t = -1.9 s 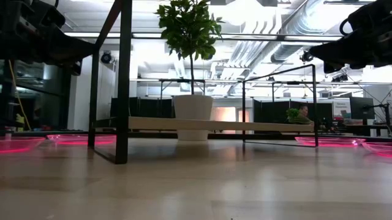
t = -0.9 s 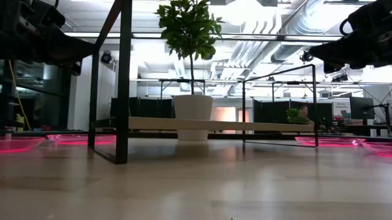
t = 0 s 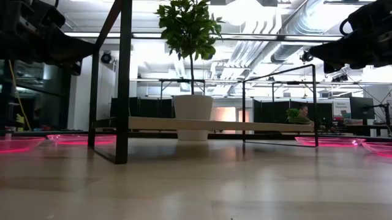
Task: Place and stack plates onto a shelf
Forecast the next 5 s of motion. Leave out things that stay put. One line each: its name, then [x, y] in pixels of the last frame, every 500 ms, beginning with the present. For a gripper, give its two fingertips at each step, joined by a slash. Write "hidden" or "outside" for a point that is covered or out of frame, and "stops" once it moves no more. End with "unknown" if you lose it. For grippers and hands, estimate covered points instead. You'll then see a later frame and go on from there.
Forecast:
robot's right gripper: [310, 52]/[310, 52] [310, 52]/[310, 52] [310, 52]/[310, 52] [310, 52]/[310, 52] [310, 52]/[310, 52] [308, 42]/[308, 42] [302, 22]/[302, 22] [301, 42]/[306, 45] [307, 77]/[314, 79] [319, 105]/[326, 106] [356, 125]/[364, 123]

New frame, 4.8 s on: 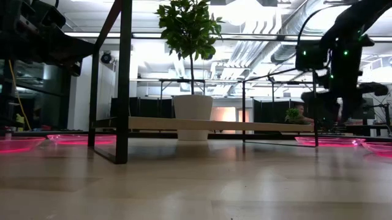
wooden shelf with black frame: [211, 113] [211, 113] [211, 113] [211, 113] [185, 112] [179, 112] [174, 112] [169, 112] stops
translucent pink plate: [330, 142] [330, 142] [330, 142] [330, 142] [330, 142] [330, 142] [330, 142] [330, 142] [330, 142] [327, 142] [314, 141]
robot's right gripper: [335, 123]/[342, 122] [353, 128]/[361, 127] [350, 131]/[359, 130] [348, 130]/[357, 129] [343, 131]/[353, 132] [339, 132]/[348, 134] [324, 108]/[332, 110] [352, 95]/[362, 94] [336, 119]/[344, 117] [321, 139]/[327, 138] [306, 143]/[306, 143]

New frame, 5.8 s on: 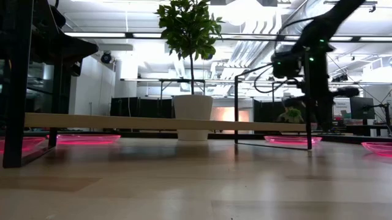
translucent pink plate: [293, 140] [293, 140] [293, 140] [293, 140] [292, 136] [287, 110] [267, 74] [230, 51] [214, 62] [211, 96] [209, 116]
robot's right gripper: [319, 126]/[319, 126] [322, 134]/[325, 135] [310, 137]/[322, 139] [318, 141]/[324, 142] [315, 134]/[315, 134] [309, 100]/[309, 100] [292, 50]/[292, 50] [246, 25]/[246, 25] [233, 30]/[233, 30] [231, 68]/[231, 68] [213, 65]/[213, 65]

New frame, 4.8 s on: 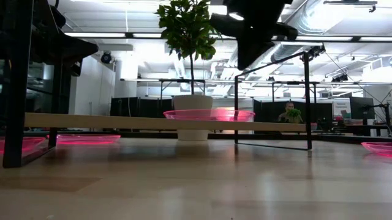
translucent pink plate: [209, 116] [209, 116] [209, 116] [212, 116] [225, 116] [238, 116] [238, 116] [237, 116] stops
robot's right gripper: [239, 69]/[239, 69] [175, 83]/[175, 83] [147, 93]/[147, 93] [158, 106]/[158, 106] [174, 116]/[174, 116] [180, 109]/[180, 109] [232, 77]/[232, 77] [242, 116]/[242, 116] [237, 119]/[237, 119] [247, 121]/[247, 121] [252, 30]/[252, 30]

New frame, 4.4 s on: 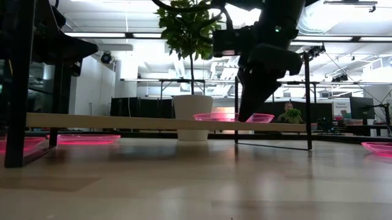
translucent pink plate: [386, 149] [386, 149] [386, 149] [386, 149] [386, 149] [386, 149] [386, 145] [387, 135] [383, 149] [381, 156] [381, 157]
robot's right gripper: [243, 122]/[243, 122] [251, 50]/[251, 50] outside [378, 23]/[378, 23] outside outside outside outside outside [372, 63]/[372, 67] outside/[387, 137]

